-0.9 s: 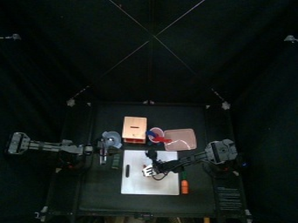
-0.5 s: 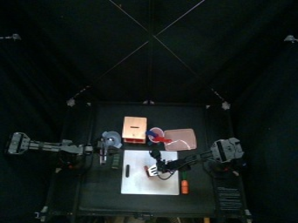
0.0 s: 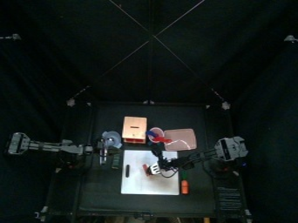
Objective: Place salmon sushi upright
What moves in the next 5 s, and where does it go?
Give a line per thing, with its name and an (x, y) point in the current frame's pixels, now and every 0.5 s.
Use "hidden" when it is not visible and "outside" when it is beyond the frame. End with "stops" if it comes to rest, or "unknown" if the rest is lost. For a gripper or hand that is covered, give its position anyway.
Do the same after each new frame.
salmon sushi: (147, 170) (145, 167) (145, 162) (145, 159) (145, 156) (144, 155) (144, 155) (144, 155) (145, 159) (148, 165) (148, 167)
robot's left gripper: (118, 151) (119, 152) (126, 151) (130, 149) (137, 149) (142, 151) (142, 151) (143, 151) (142, 154) (145, 159) (146, 160)
robot's right gripper: (150, 170) (149, 166) (149, 162) (150, 157) (148, 154) (148, 154) (149, 154) (150, 155) (156, 157) (165, 159) (166, 159)

